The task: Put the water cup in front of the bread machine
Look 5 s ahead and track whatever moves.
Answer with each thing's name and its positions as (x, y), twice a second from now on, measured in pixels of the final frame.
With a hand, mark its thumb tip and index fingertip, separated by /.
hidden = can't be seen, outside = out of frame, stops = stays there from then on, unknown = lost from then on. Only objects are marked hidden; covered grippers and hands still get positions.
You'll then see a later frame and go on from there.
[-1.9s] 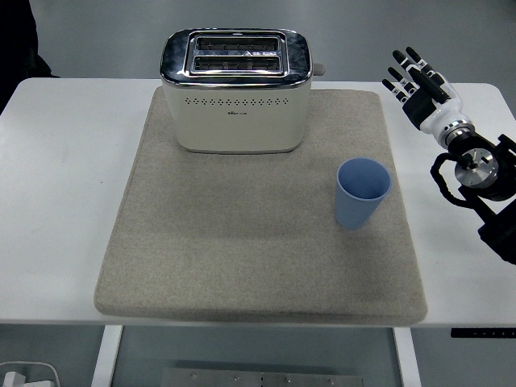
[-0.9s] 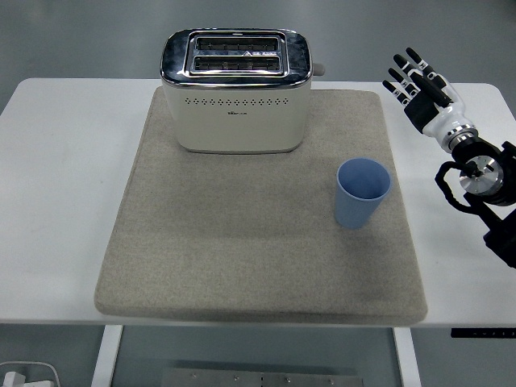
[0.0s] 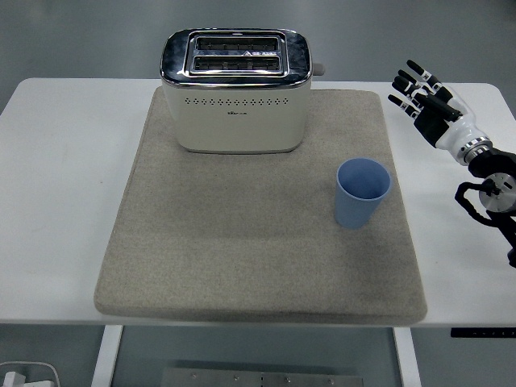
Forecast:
blue plastic cup: (361, 192) (361, 192) (361, 192) (361, 192) (361, 192) (361, 192) (361, 192) (361, 192) (360, 192) (356, 191) (341, 187)
black and white robot hand: (415, 95)/(408, 61) (418, 123)/(405, 74) (432, 151)/(421, 96) (417, 180)/(417, 123) (402, 196)/(406, 138) (388, 205)/(393, 146) (374, 209)/(379, 151) (361, 209)/(367, 153) (350, 208)/(356, 153) (343, 208)/(347, 154) (328, 202)/(331, 151)

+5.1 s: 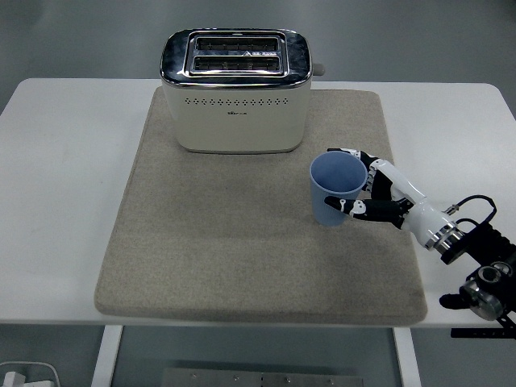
blue plastic cup: (337, 186) (301, 168) (255, 171) (220, 179) (212, 185) (216, 183) (222, 180) (229, 182) stops
black and white robot hand: (324, 200)/(327, 150) (289, 182)/(291, 131) (243, 184)/(243, 133) (208, 191)/(209, 143) (200, 197)/(201, 149) (203, 197)/(205, 146) (206, 194)/(211, 139) (209, 190)/(216, 133) (215, 182)/(223, 125) (218, 180)/(225, 122) (247, 170)/(254, 113)

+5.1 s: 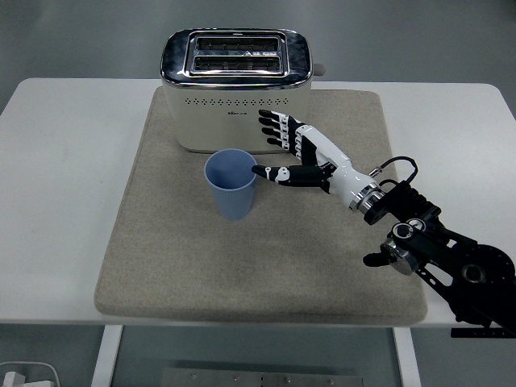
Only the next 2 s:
black and white robot hand: (252, 168)/(259, 111) (297, 149)/(307, 101) (342, 121)/(347, 85) (372, 117)/(351, 87) (374, 101)/(356, 74)

